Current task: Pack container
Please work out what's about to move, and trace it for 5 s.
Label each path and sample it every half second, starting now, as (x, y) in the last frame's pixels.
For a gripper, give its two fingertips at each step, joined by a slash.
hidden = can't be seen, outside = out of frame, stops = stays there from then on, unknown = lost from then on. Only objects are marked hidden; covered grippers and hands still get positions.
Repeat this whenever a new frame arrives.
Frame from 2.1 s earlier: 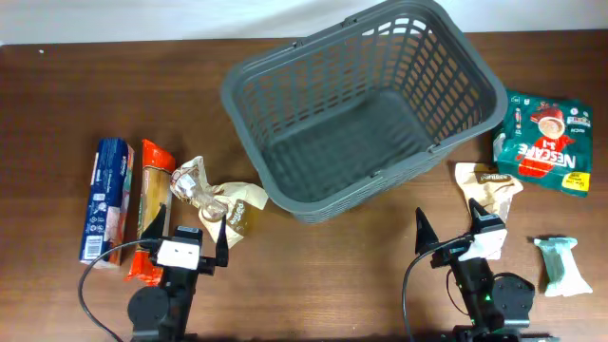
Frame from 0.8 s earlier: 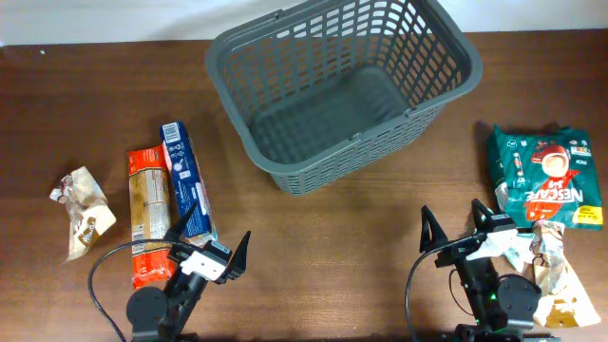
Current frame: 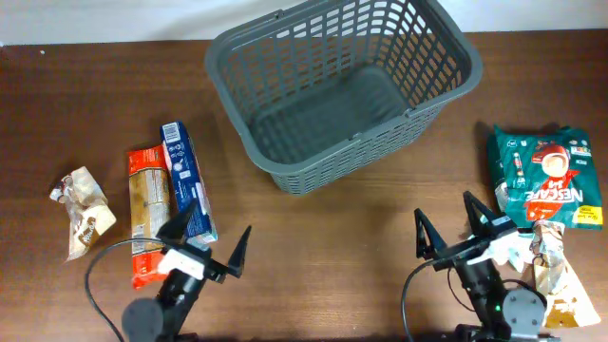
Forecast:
robot's left gripper: (200, 203)/(248, 227) (169, 197)/(230, 232) (168, 182)/(231, 228) (173, 76)/(230, 117) (196, 126)/(241, 149) (286, 150)/(301, 167) (359, 188)/(359, 188) (351, 197)/(351, 197) (354, 214)/(354, 214) (340, 205)/(340, 205) (335, 200)/(335, 200)
robot's right gripper: (421, 210)/(465, 195) (439, 220)/(491, 187) (465, 214)/(523, 168) (449, 134)/(492, 121) (481, 138)/(544, 137) (509, 73)/(509, 73) (501, 55)/(501, 55) (448, 40)/(448, 40) (446, 50)/(446, 50) (446, 87)/(446, 87) (446, 90)/(446, 90)

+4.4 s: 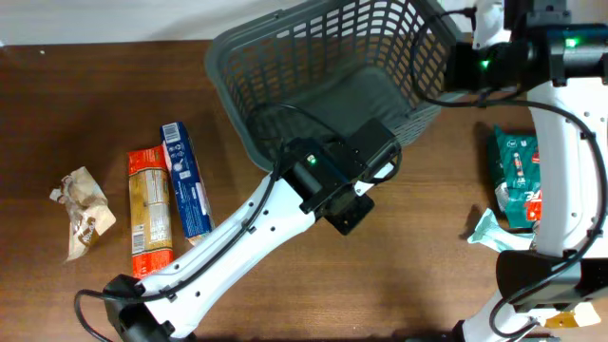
grey plastic basket: (344, 95) (344, 95) (344, 95) (350, 88) (357, 83) (367, 81) stops
robot's left gripper: (342, 206)/(342, 206) (335, 200)/(335, 200) (335, 200)/(335, 200) (316, 183)/(316, 183) (298, 166)/(298, 166) (291, 158)/(306, 171) (146, 101)/(226, 125) (30, 106)/(103, 91) (91, 95)/(150, 88) (102, 102)/(160, 99) (110, 110)/(166, 107)
robot's right gripper: (446, 76)/(446, 76) (447, 103)/(447, 103) (440, 78)/(440, 78) (441, 103)/(441, 103) (442, 109)/(442, 109) (424, 99)/(457, 101) (437, 42)/(492, 44) (543, 73)/outside (530, 214)/(571, 263) (541, 170)/(583, 202) outside

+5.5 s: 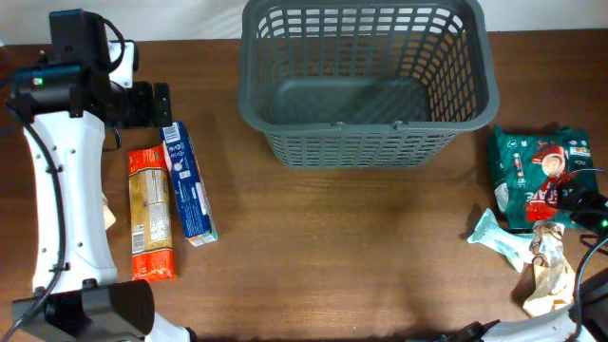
green Nescafe bag: (545, 178) (535, 171) (528, 166) (559, 144) (578, 107) (540, 41) (460, 78) (381, 116) stops
robot's left gripper: (111, 116)/(168, 112) (116, 115)/(171, 111) (124, 116)/(178, 111) (124, 116)/(178, 111) (124, 114)/(178, 109) (123, 108)/(177, 104) (123, 108)/(178, 104) (123, 108)/(178, 104) (120, 109)/(175, 104) (111, 106)/(168, 102) (110, 104)/(167, 102)
robot's right gripper: (561, 186)/(595, 205) (548, 161)/(582, 175) (533, 163)/(563, 177) (547, 171)/(547, 171) outside outside (401, 56)/(401, 56) (391, 75)/(435, 61) outside outside (573, 247)/(606, 305)

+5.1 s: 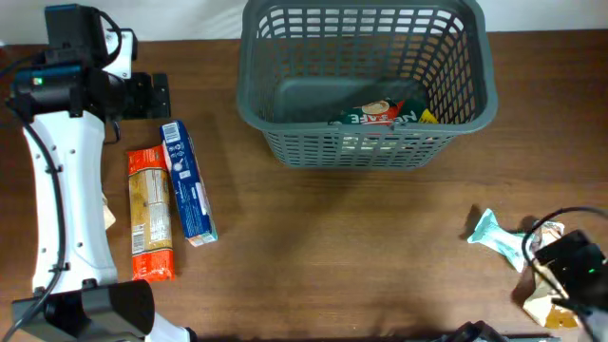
robot's right gripper: (553, 257)/(592, 311) (528, 218)/(580, 229) (512, 233)/(563, 228) (500, 248)/(529, 218) (495, 240)/(522, 210) (506, 249)/(526, 213) (509, 255)/(521, 216) (495, 258)/(503, 221) (494, 253)/(503, 215) (490, 240)/(496, 216) (491, 224)/(491, 222)

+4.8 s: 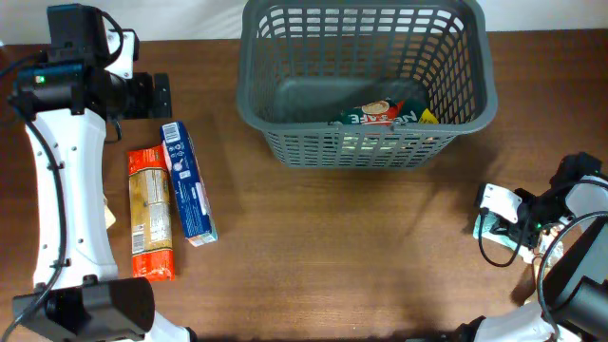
small mint-green packet: (505, 236) (503, 222) (548, 159) (572, 70) (475, 26) (383, 69) (323, 99) (311, 101) (306, 102) stops
robot's right gripper: (492, 227)/(492, 226) (490, 219)/(490, 218) (538, 154)/(539, 154) (601, 39)/(601, 39) outside (369, 60)/(399, 49) (402, 52)/(447, 41) (592, 125)/outside (603, 240)/outside (595, 292)/outside (590, 290)/(552, 326)

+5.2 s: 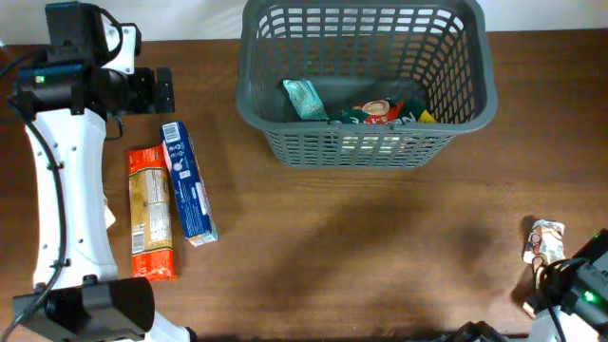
beige and brown pouch: (556, 276) (556, 276) (552, 275) (559, 244) (544, 158) (560, 122) (604, 106) (549, 52) (410, 30) (356, 41) (359, 38)
robot's left gripper: (117, 96)/(172, 93) (122, 97)/(176, 95) (124, 104)/(178, 102) (124, 104)/(178, 102) (124, 104)/(178, 102) (124, 105)/(178, 102) (125, 111)/(179, 108) (125, 111)/(179, 108) (131, 119)/(184, 116) (133, 124)/(185, 120) (133, 129)/(186, 125)
robot's right gripper: (600, 274)/(557, 306) (583, 269)/(534, 283) (566, 267)/(526, 279) (565, 252)/(565, 252) (536, 159)/(536, 159) (546, 124)/(546, 124) outside outside (395, 4)/(395, 4) (343, 55)/(343, 54) (354, 4)/(355, 4)

